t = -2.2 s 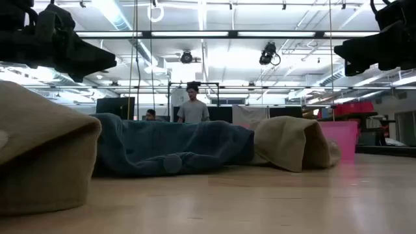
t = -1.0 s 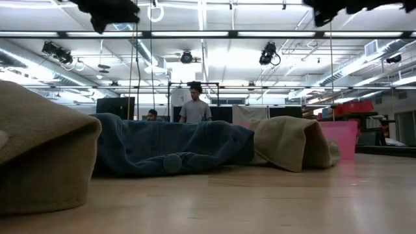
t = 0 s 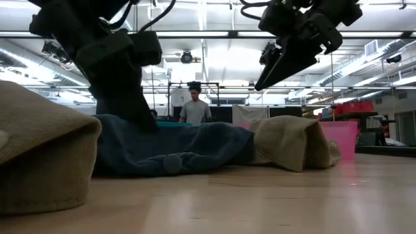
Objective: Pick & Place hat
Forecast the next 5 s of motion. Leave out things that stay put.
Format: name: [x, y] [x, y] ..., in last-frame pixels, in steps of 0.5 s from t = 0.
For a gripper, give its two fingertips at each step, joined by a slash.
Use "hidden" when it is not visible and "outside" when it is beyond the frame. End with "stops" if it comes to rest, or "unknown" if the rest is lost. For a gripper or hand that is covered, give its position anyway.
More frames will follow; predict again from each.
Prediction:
blue denim cap: [166, 147] [160, 124] [135, 88] [122, 83] [123, 104] [127, 133] [128, 136] hidden hidden hidden hidden
robot's left gripper: [155, 132]/[156, 130] [156, 128]/[156, 127] [151, 45]/[151, 45] [135, 70]/[134, 71] [138, 83]/[138, 83] [135, 129]/[133, 129] [144, 125]/[137, 129] [136, 81]/[127, 80] [38, 82]/[16, 74] outside outside
robot's right gripper: [265, 85]/[257, 88] [263, 83]/[256, 87] [262, 81]/[255, 85] [260, 80]/[253, 83] [256, 76]/[250, 80] stops

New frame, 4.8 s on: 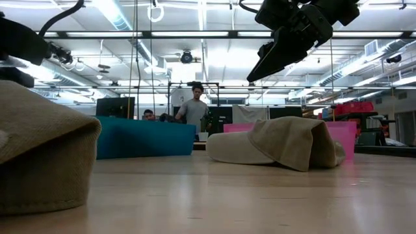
dark blue cap: hidden [27, 77] [99, 75] [125, 103] [122, 123] [123, 121] stops
tan cap: [279, 144] [279, 144] [279, 144] [279, 144] [279, 144] [279, 144] [279, 144] [266, 145] [249, 145] [242, 145] [238, 146]
robot's left gripper: outside outside [116, 47]/[116, 47] [126, 106]/[126, 107] [116, 126]/[115, 126] [122, 121]/[118, 124] [143, 88]/[138, 90] [148, 86]/[143, 87] stops
robot's right gripper: [255, 75]/[249, 79] [254, 73]/[248, 78] [252, 72]/[246, 76] [252, 72]/[246, 76] [252, 71]/[246, 76] [250, 69]/[245, 75] [265, 91]/[256, 93] [261, 142]/[253, 139] [248, 133]/[247, 133] [237, 111]/[234, 110] [239, 141]/[225, 132]

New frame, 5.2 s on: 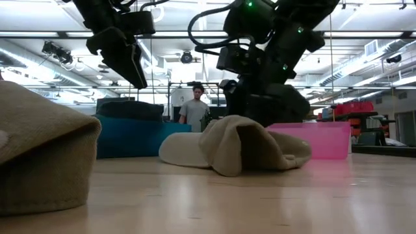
tan cap: [236, 146] [259, 130] [282, 113] [292, 110] [284, 127] [272, 137] [265, 142] stops
pink plastic bin: [287, 140] [287, 140] [287, 140] [286, 140] [283, 140] [275, 140] [271, 140] stops
robot's left gripper: [146, 87]/[142, 88] [146, 87]/[142, 88] [146, 87]/[142, 88] [147, 86]/[143, 87] [147, 86]/[143, 87] [146, 86]/[143, 87] [153, 79]/[151, 76] [153, 73]/[150, 68] [150, 62]/[146, 45] [135, 63]/[123, 48] [138, 65]/[128, 51]
robot's right gripper: [234, 142]/[223, 134] [232, 92]/[231, 92] [263, 57]/[263, 57] [282, 101]/[282, 101] [272, 116]/[270, 115] [258, 112]/[253, 106] [269, 51]/[262, 53] outside/[349, 2] outside outside outside

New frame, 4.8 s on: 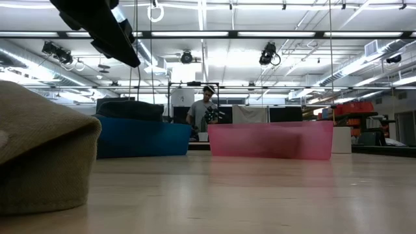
tan cap: hidden hidden [318, 61] [304, 86] [289, 111] [284, 122] stops
tan cap: [40, 150] [40, 150] [40, 150] [40, 150] [40, 150] [41, 150] [43, 152] [45, 153] [80, 142] [138, 122] [177, 108]
robot's left gripper: [138, 65]/[128, 51] [139, 64]/[125, 54] [140, 64]/[124, 55] [140, 64]/[124, 55] [140, 64]/[124, 55] [141, 63]/[128, 51] [75, 41]/outside outside outside [136, 90]/[136, 90] [195, 72]/[195, 72]
robot's right gripper: outside outside [307, 40]/[306, 40] [273, 81]/[273, 81] [277, 110]/[276, 109] [272, 109]/[266, 103] [274, 104]/[267, 95] [273, 101]/[268, 92] [248, 52]/[246, 51] [221, 24]/[216, 35] [201, 54]/[200, 62]

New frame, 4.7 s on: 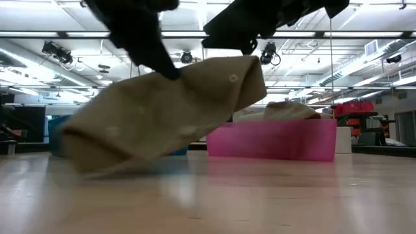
tan cap: [285, 122] [285, 122] [285, 122] [285, 122] [284, 124] [283, 128] [281, 130] [279, 130] [277, 131] [277, 136] [273, 132]
tan cap: [161, 114] [188, 103] [205, 96] [217, 88] [242, 87] [266, 108] [280, 121] [279, 119] [278, 120] [278, 131] [275, 123]
pink plastic bin: [271, 140] [271, 140] [271, 140] [271, 140] [271, 140] [270, 140] [269, 140] [267, 140] [265, 140] [265, 140] [261, 140]
robot's left gripper: [175, 77]/[175, 77] [198, 69]/[198, 69] [201, 68]/[201, 68] [200, 74]/[201, 72] [202, 61]/[208, 60] [201, 63]/[206, 63] [198, 68]/[204, 68] [196, 72]/[202, 73] [195, 74]/[200, 75] [193, 76]/[198, 78] [192, 77]/[197, 78]
robot's right gripper: [207, 31]/[205, 43] [200, 64]/[199, 67] [211, 90]/[211, 90] [215, 90]/[215, 90] [255, 50]/[255, 50] [282, 76]/[282, 76] [282, 126]/[281, 126] [283, 109]/[281, 107] [271, 86]/[271, 86] [279, 151]/[279, 151] [275, 123]/[275, 123]

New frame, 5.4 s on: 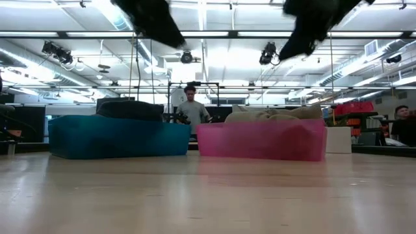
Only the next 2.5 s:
robot's left gripper: [181, 50]/[185, 48] [135, 30]/[137, 21] [126, 45]/[126, 36] [121, 52]/[119, 43] [121, 52]/[118, 43] [120, 70]/[116, 64]
robot's right gripper: [279, 58]/[279, 62] [298, 11]/[295, 18] [318, 27]/[312, 33] [329, 45]/[323, 51] [329, 54]/[323, 59] [328, 55]/[322, 61]

